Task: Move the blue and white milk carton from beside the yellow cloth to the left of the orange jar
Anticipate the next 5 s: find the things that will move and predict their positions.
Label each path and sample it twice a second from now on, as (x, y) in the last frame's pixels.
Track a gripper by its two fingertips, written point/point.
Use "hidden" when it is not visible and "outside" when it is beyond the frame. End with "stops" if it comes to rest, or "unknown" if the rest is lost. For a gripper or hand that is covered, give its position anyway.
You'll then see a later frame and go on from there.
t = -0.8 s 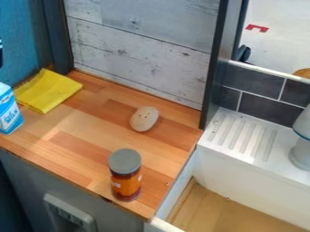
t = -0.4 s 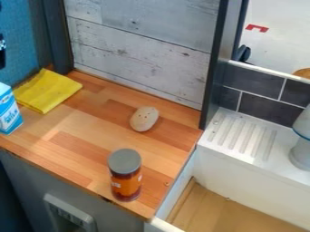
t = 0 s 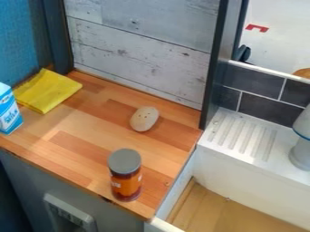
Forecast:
blue and white milk carton: (5, 107) (5, 107) (5, 107) (4, 107) (4, 107) (3, 80) (25, 75) (37, 99) (45, 131) (51, 141) (55, 135)
black robot gripper: outside outside outside outside (0, 87)/(1, 99) (0, 57)/(0, 69) (2, 56)/(19, 64) (3, 82)/(26, 90) (14, 114)/(36, 126) (23, 125)/(46, 138) (22, 116)/(48, 125)

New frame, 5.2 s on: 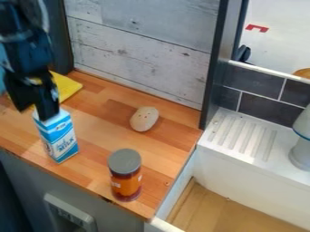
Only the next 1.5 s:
black robot gripper: (21, 111)/(48, 118) (0, 46)/(2, 53) outside (0, 66)/(23, 73)

